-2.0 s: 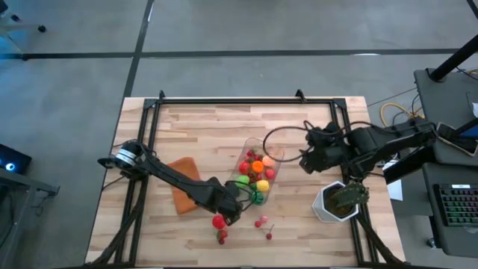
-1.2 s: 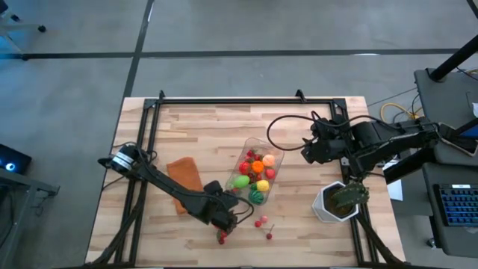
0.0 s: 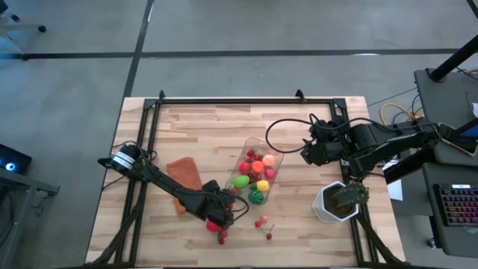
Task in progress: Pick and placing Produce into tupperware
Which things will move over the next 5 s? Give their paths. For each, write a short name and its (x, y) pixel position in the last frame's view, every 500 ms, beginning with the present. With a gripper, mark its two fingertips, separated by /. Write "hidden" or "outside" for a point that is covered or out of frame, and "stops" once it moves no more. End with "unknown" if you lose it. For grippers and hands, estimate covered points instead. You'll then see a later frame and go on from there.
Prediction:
strawberry with green leaves: (229, 207) (229, 207) hidden hidden hidden (249, 177) stops
robot's left gripper: (226, 195)/(231, 207) (226, 196)/(231, 206) (228, 202)/(230, 208) (232, 182)/(233, 189) (247, 163)/(251, 176) (229, 176)/(237, 190) (214, 196)/(224, 205) (191, 195)/(199, 209) (174, 192)/(179, 207) (173, 189)/(178, 204) (174, 188)/(179, 202)
robot's right gripper: (304, 139)/(315, 128) (304, 139)/(315, 128) (304, 139)/(315, 129) (304, 139)/(315, 129) (304, 141)/(315, 131) (305, 155)/(313, 143) (292, 192)/(294, 178) (279, 225)/(281, 211) (267, 239)/(272, 227) (272, 246)/(275, 232) (267, 245)/(270, 232)

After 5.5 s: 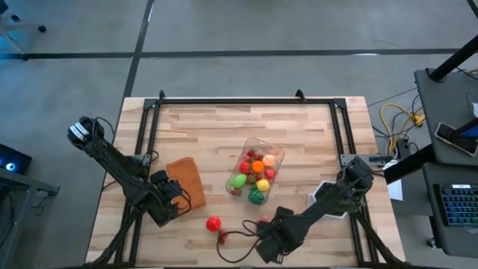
cactus in white pot: (334, 200) (333, 200) (333, 200) (334, 203) (337, 210) (340, 217) stops
robot's right gripper: (274, 242)/(277, 229) (286, 233)/(290, 219) (284, 217)/(288, 204) (302, 184)/(309, 175) (320, 187)/(328, 179) (320, 208)/(328, 200) (297, 217)/(302, 208) (279, 239)/(280, 228) (270, 237)/(270, 225) (266, 240)/(267, 228) (264, 236)/(265, 224)

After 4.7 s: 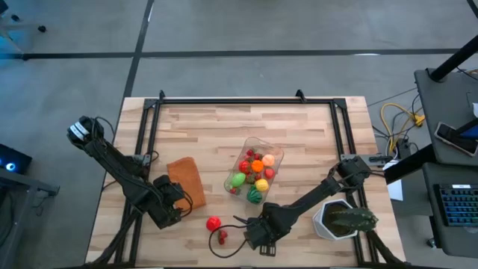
robot's right gripper: (265, 238)/(266, 226) (264, 235)/(266, 225) (265, 234)/(266, 229) (254, 225)/(254, 221) (255, 176)/(257, 171) (256, 193)/(260, 177) (262, 229)/(266, 214) (264, 227)/(268, 215) (263, 223)/(266, 212) (263, 222)/(265, 215) (261, 206)/(263, 201)

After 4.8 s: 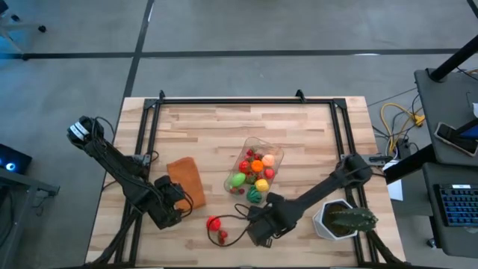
red pomegranate: (214, 223) (214, 223) (214, 223) (214, 223) (214, 223) (214, 224) (214, 224) (214, 226) (214, 226) (214, 218) (238, 168)
robot's left gripper: (179, 194)/(183, 209) (180, 193)/(185, 208) (180, 194)/(185, 208) (185, 199)/(189, 214) (205, 217)/(200, 234) (214, 215)/(209, 232) (215, 217)/(211, 234) (218, 217)/(215, 234) (219, 217)/(215, 232) (219, 213)/(215, 227) (241, 159)/(240, 174)
robot's right gripper: (262, 221)/(264, 217) (259, 175)/(264, 169) (261, 207)/(266, 193) (259, 231)/(264, 217) (258, 227)/(264, 214) (258, 228)/(264, 215) (258, 227)/(264, 215) (258, 227)/(263, 214) (258, 227)/(263, 214) (257, 225)/(263, 213) (281, 184)/(292, 175)

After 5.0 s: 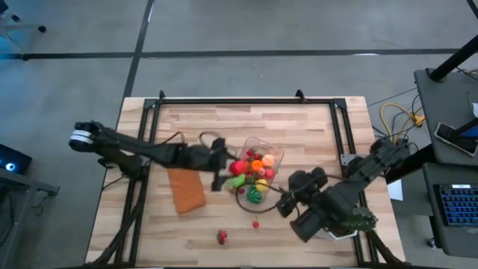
red pomegranate: (238, 168) (247, 173) (248, 177) (249, 180) stops
robot's left gripper: (239, 162)/(238, 176) (244, 165)/(245, 180) (221, 181)/(216, 200) (210, 218)/(203, 236) (219, 223)/(211, 243) (226, 226)/(222, 245) (224, 227)/(221, 241) (225, 224)/(224, 233) (227, 223)/(226, 232) (228, 220)/(226, 231) (229, 219)/(227, 232)
robot's right gripper: (280, 185)/(291, 176) (281, 182)/(293, 173) (283, 185)/(294, 175) (285, 186)/(296, 177) (288, 188)/(298, 178) (296, 188)/(306, 178) stops

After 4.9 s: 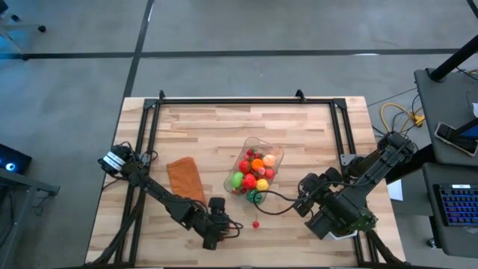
red strawberry: (223, 232) (223, 232) hidden (242, 172) stops
robot's left gripper: (229, 219)/(227, 233) (230, 217)/(228, 229) (230, 221)/(229, 227) (241, 181)/(241, 190) (243, 162)/(247, 173) (216, 220)/(214, 234) (226, 235)/(227, 248) (221, 231)/(223, 243) (222, 232)/(224, 244) (222, 234)/(222, 240) (225, 228)/(225, 231)

